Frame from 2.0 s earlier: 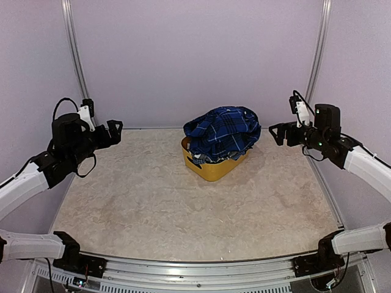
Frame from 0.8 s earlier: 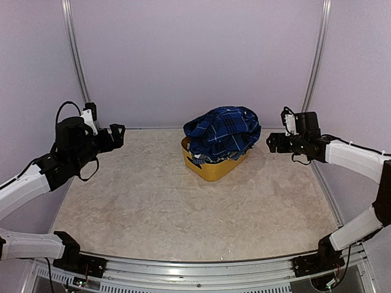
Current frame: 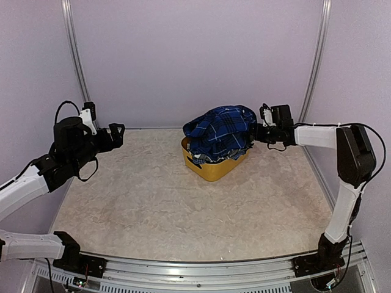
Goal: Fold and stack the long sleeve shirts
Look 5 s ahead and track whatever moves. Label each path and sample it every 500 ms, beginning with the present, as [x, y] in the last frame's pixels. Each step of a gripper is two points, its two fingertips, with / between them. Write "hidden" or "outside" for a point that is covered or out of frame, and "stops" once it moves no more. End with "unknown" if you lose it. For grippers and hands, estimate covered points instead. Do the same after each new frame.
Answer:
blue plaid shirt: [221, 132] [223, 131] [226, 131] [225, 131] [224, 131] [225, 132] [250, 139] [269, 130] [274, 123] stops
yellow plastic basket: [216, 156] [216, 155] [218, 155] [218, 155] [218, 155] [219, 155] [241, 157] [263, 147] [270, 139] stops
black and white checked shirt: [219, 147] [220, 146] [221, 146] [221, 146] [221, 146] [222, 146] [243, 151] [262, 140] [269, 131] stops
robot's left gripper: [101, 132]/[124, 127] [101, 133]/[124, 128] [100, 133]/[123, 127] [101, 133]/[124, 128] [101, 133]/[124, 128] [101, 133]/[124, 128] [117, 138]/[141, 135] [121, 139]/[145, 137] [120, 139]/[145, 138] [121, 138]/[145, 137] [118, 136]/[143, 135]
robot's right gripper: [245, 133]/[259, 135] [248, 136]/[255, 138] [273, 141]/[277, 141] [261, 139]/[271, 141] [249, 129]/[258, 130] [249, 135]/[252, 135] [284, 148]/[285, 148] [299, 143]/[299, 143] [304, 138]/[305, 138] [300, 134]/[311, 143] [289, 114]/[305, 121]

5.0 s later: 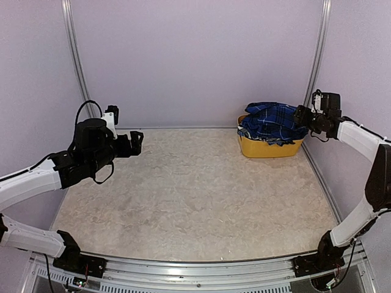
blue plaid shirt: [273, 123] [272, 121] [256, 135] [218, 175] [209, 197] [210, 202] [210, 200] [211, 194] [208, 182] [212, 183] [217, 186]
robot's left gripper: [118, 136]/[143, 135] [117, 137]/[142, 135] [114, 136]/[139, 133] [101, 130]/[125, 123] [121, 140]/[145, 139] [150, 175]/[172, 183] [153, 187]/[172, 195] [160, 188]/[161, 188] [144, 143]/[145, 143] [105, 113]/[105, 113] [117, 128]/[118, 128]
robot's right gripper: [292, 114]/[307, 122] [275, 119]/[279, 121] [249, 78]/[249, 78] [225, 92]/[226, 92] [224, 153]/[240, 147] [218, 202]/[237, 193] [206, 202]/[221, 192] [231, 175]/[231, 175] [248, 130]/[248, 130] [280, 127]/[280, 127] [277, 154]/[296, 147]

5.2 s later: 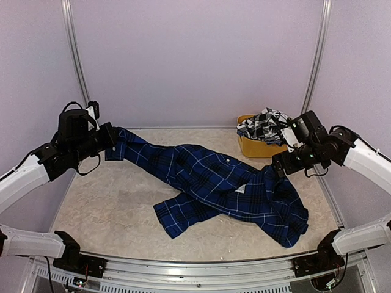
blue plaid shirt: [219, 187] [214, 184] [210, 182] [204, 179] [198, 177] [197, 176] [197, 180] [198, 185] [199, 189] [200, 192] [202, 192]
robot's left gripper: [117, 131]/[117, 131] [109, 121]/[109, 120] [114, 119]/[114, 119] [103, 118]/[103, 118] [92, 113]/[92, 113] [94, 115]/[95, 115] [96, 124]/[96, 123] [94, 146]/[95, 146] [87, 171]/[95, 163] [98, 153]/[114, 147] [150, 165]/[165, 173]
robot's right gripper: [272, 167]/[292, 160] [271, 179]/[290, 174] [233, 207]/[248, 193] [229, 222]/[242, 206] [227, 226]/[239, 210] [227, 228]/[235, 217] [230, 219]/[230, 218] [238, 201]/[238, 201] [248, 195]/[248, 195] [243, 202]/[243, 202] [257, 180]/[257, 180]

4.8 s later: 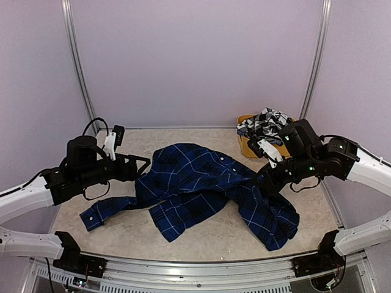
blue plaid shirt: [201, 192] [205, 194] [206, 195] [205, 196] [202, 196] [201, 197] [200, 197] [199, 197] [199, 196] [197, 193] [180, 157]
robot's left gripper: [133, 159]/[149, 161] [168, 178]/[180, 194] [184, 186]/[191, 200] [183, 184]/[183, 185] [161, 165]/[162, 166] [157, 170]/[158, 170] [160, 169]/[160, 170] [160, 170]/[161, 170] [159, 168]/[160, 169] [151, 167]/[152, 167] [117, 86]/[117, 86]
robot's right gripper: [252, 182]/[252, 182] [266, 169]/[266, 169] [269, 167]/[269, 167] [266, 171]/[266, 171] [247, 209]/[247, 209] [242, 213]/[247, 209] [233, 229]/[242, 217] [223, 249]/[232, 236] [223, 241]/[226, 238] [234, 226]/[234, 226] [257, 110]/[257, 110]

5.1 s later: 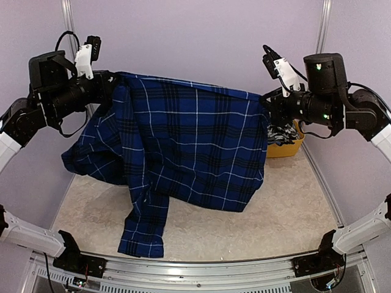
blue plaid shirt: [176, 148] [201, 159] [218, 168] [204, 168] [215, 188] [220, 198] [219, 201] [219, 200] [219, 200] [219, 200] [219, 204]
robot's left gripper: [119, 77]/[120, 77] [142, 96]/[142, 97] [132, 118]/[132, 118] [125, 92]/[126, 92] [170, 139]/[172, 140] [193, 193]/[203, 208] [156, 171]/[173, 176] [175, 191]/[192, 199] [187, 191]/[188, 192] [161, 155]/[167, 157] [192, 219]/[199, 226]
robot's right gripper: [262, 99]/[262, 99] [290, 87]/[290, 87] [324, 92]/[324, 92] [299, 100]/[299, 100] [294, 129]/[294, 129] [306, 147]/[306, 147] [308, 148]/[308, 148] [308, 142]/[308, 142] stops

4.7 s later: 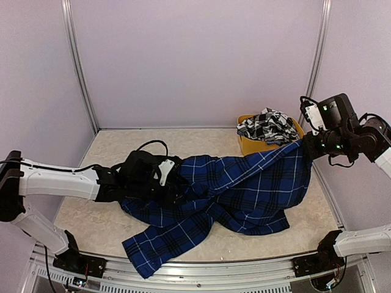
blue plaid shirt: [219, 200] [219, 207] [218, 207] [218, 208] [218, 208] [218, 208] [217, 179] [186, 164] [179, 168] [184, 176] [181, 156]
robot's left gripper: [178, 192]/[186, 197] [197, 235]/[203, 243] [166, 197]/[182, 206] [166, 203]/[182, 209] [181, 193]/[194, 199] [189, 199]/[190, 200] [136, 119]/[137, 119] [61, 90]/[61, 90] [53, 79]/[53, 79] [100, 101]/[101, 100] [100, 92]/[101, 91]
robot's right gripper: [306, 142]/[306, 142] [304, 145]/[304, 145] [304, 147]/[304, 147] [300, 147]/[301, 147] [300, 147]/[300, 147] [300, 147]/[300, 147] [308, 110]/[308, 110] [319, 99]/[319, 99] [321, 106]/[321, 106] [258, 124]/[258, 124] [255, 105]/[255, 105]

